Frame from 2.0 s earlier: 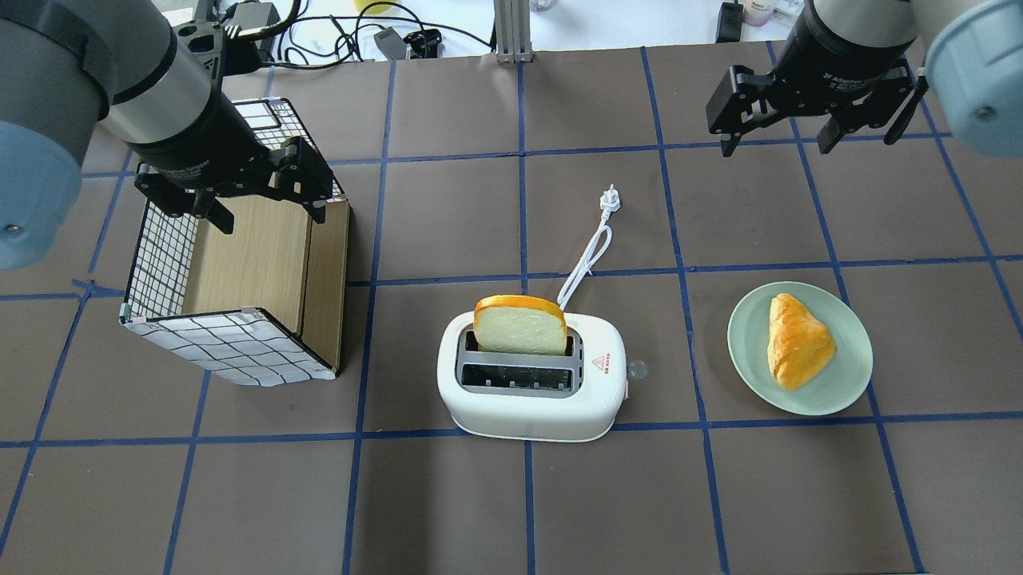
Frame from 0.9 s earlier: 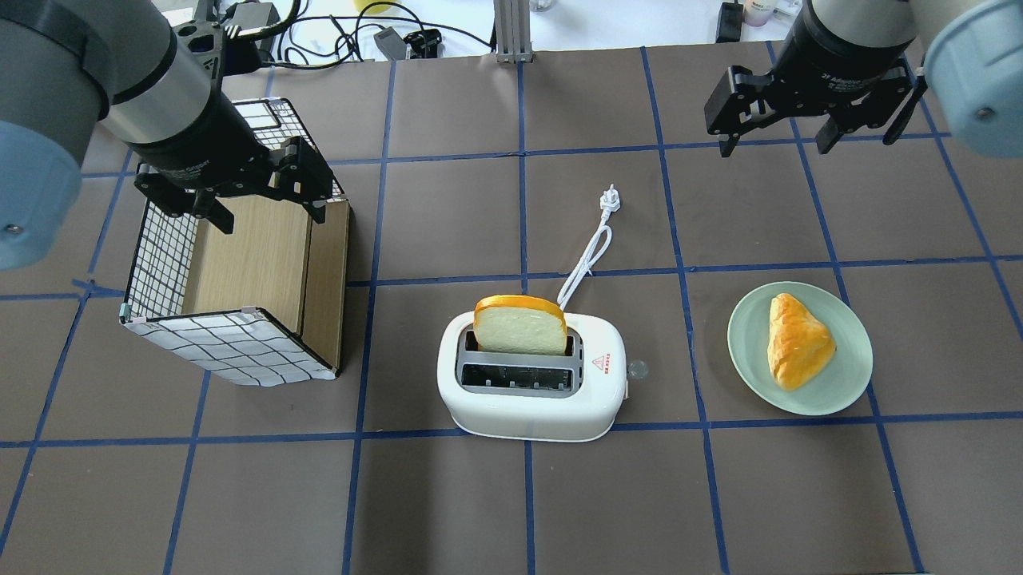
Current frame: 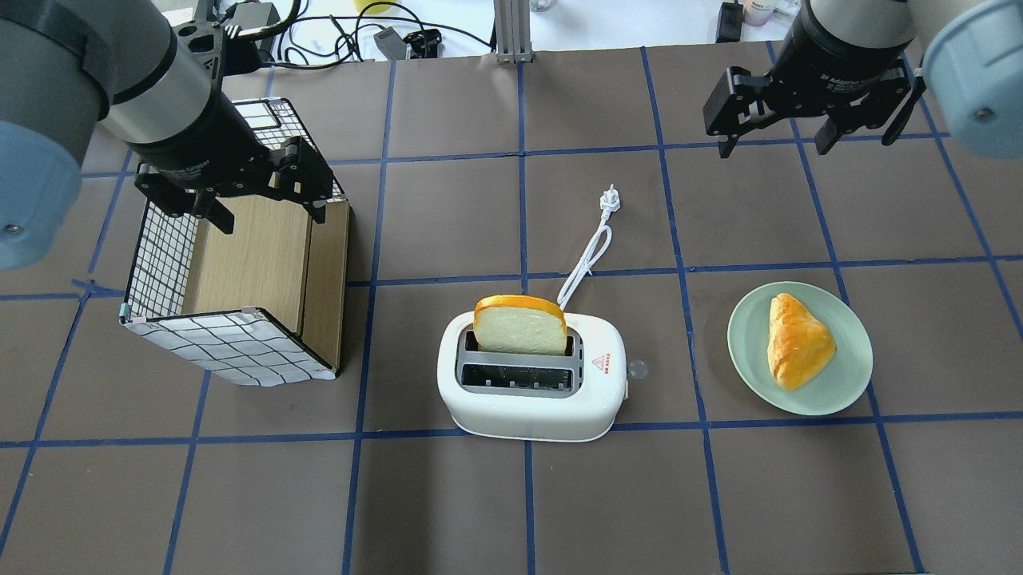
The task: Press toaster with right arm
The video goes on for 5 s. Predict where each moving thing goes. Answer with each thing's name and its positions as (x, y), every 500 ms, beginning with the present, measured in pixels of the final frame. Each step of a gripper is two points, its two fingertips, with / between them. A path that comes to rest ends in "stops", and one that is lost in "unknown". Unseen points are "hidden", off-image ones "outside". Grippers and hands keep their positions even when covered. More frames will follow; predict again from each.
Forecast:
robot's right gripper: (726, 150)/(816, 147) (734, 175)/(823, 173) (783, 253)/(821, 253) (795, 338)/(796, 338) (751, 353)/(752, 353) (703, 295)/(704, 295) (663, 312)/(664, 312) (649, 345)/(650, 345) (643, 336)/(643, 336) (641, 337)/(642, 337) (630, 350)/(630, 350)

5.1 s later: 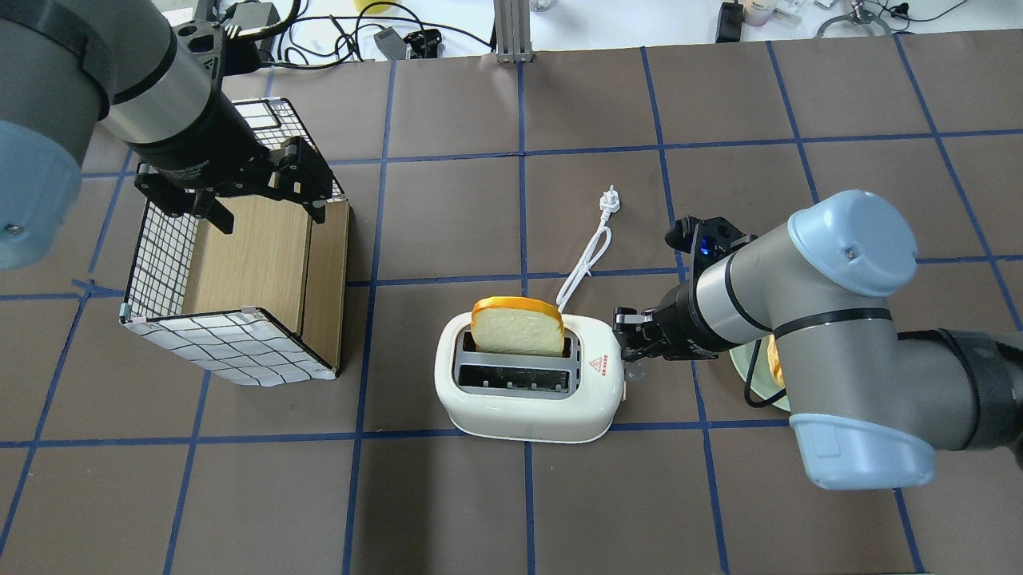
robot's right gripper: (627, 352)/(627, 352) (628, 352)/(629, 352) (633, 373)/(633, 373) (632, 384)/(632, 384) (635, 382)/(636, 382) (646, 380)/(646, 380) (662, 364)/(662, 364) (699, 286)/(715, 288) (711, 207)/(791, 205) (728, 169)/(824, 162) (773, 176)/(873, 153)

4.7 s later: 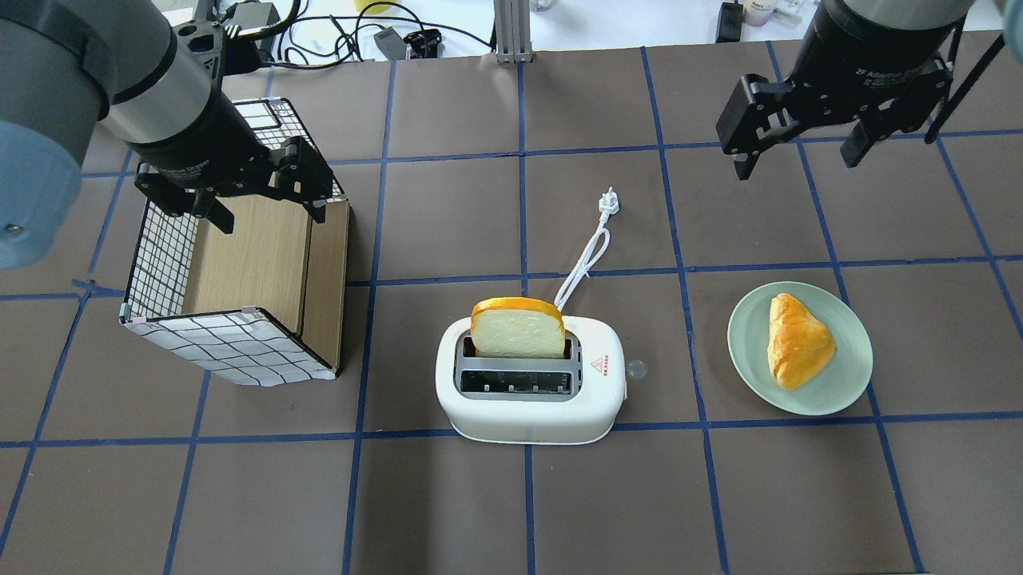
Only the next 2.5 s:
robot's right gripper: (745, 172)/(844, 160) (769, 173)/(867, 150) (775, 114)/(869, 113) (754, 116)/(848, 115) (744, 121)/(838, 118) (739, 125)/(832, 122)

